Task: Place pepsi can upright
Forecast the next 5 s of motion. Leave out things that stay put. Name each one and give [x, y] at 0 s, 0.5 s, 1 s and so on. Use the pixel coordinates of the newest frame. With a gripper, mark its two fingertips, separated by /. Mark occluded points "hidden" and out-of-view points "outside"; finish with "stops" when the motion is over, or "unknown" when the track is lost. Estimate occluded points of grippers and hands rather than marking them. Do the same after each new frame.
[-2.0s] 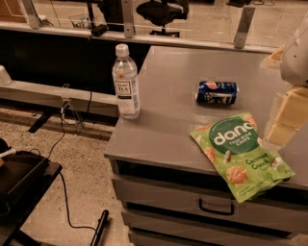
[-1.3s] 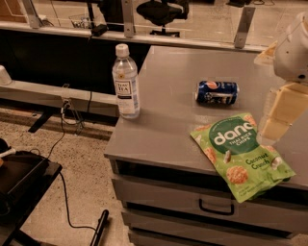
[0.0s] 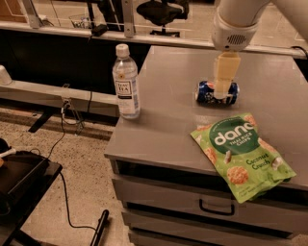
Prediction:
blue pepsi can: [217, 93] [217, 93] [217, 93] [217, 93] [217, 93] [217, 94] [216, 95] [214, 89] [214, 83] [209, 70] [210, 60]
robot gripper: [220, 97]/[217, 41] [214, 101]/[213, 52] [209, 106]/[209, 61] [208, 112]/[208, 68] [209, 115]/[208, 71] [206, 112]/[205, 80] [204, 107]/[203, 87] [202, 101]/[201, 82] [201, 92]/[200, 74] [197, 76]/[198, 58] [197, 62]/[202, 45]

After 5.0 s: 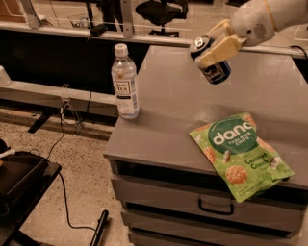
blue pepsi can: [210, 60] [211, 62] [207, 70] [210, 63] [212, 52] [212, 54] [211, 62] [211, 69] [212, 74] [214, 79] [217, 84]
robot gripper: [197, 62]/[202, 45] [198, 63]/[203, 46] [194, 70]/[199, 53] [198, 62]/[204, 46] [203, 49]/[208, 35] [202, 51]/[208, 37] [202, 57]/[208, 43] [203, 65]/[209, 51] [205, 71]/[211, 57] [206, 75]/[213, 61] [209, 80]/[216, 67]

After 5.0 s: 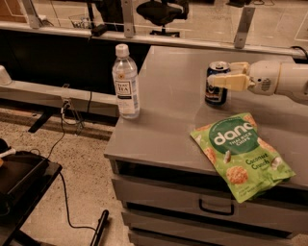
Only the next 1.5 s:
robot gripper: [209, 80]/[216, 67] [213, 88]/[225, 66] [219, 90]/[232, 62] [224, 87]/[238, 57]

